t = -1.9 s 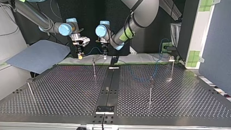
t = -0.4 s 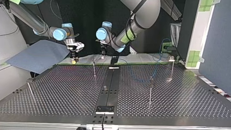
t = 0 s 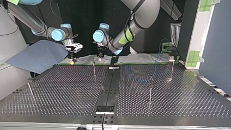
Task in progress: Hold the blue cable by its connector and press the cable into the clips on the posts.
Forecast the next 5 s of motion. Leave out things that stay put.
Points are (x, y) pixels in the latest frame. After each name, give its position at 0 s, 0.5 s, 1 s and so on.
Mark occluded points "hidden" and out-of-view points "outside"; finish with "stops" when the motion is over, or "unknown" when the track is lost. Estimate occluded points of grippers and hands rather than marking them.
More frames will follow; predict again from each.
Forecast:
blue cable: (127, 68) (127, 67) (126, 67) (126, 67) (126, 67) (126, 68) (125, 70) (125, 74) (125, 72) (125, 71) (125, 68)
robot's left gripper: (100, 60) (100, 63) (98, 63) (98, 62) (99, 63) (100, 65) (99, 71) (101, 73) (105, 73) (107, 70) (103, 65)
robot's right gripper: (74, 61) (72, 62) (71, 63) (72, 63) (72, 63) (71, 64) (70, 65) stops

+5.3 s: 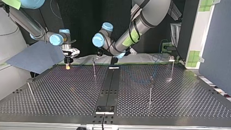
robot's left gripper: (98, 58) (97, 57) (97, 58) (97, 58) (99, 58) (100, 58) (101, 58) (105, 55) (109, 48) (115, 40) (121, 32)
robot's right gripper: (70, 66) (70, 66) (70, 66) (70, 66) (70, 66) (70, 66) (70, 66) (70, 66) (71, 65) (69, 65) (64, 68)

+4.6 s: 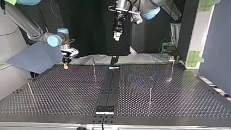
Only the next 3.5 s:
blue cable: (125, 68) (122, 70) (121, 72) stops
robot's left gripper: (117, 39) (123, 31) (129, 24) stops
robot's right gripper: (68, 66) (63, 69) (55, 75) (52, 77) stops

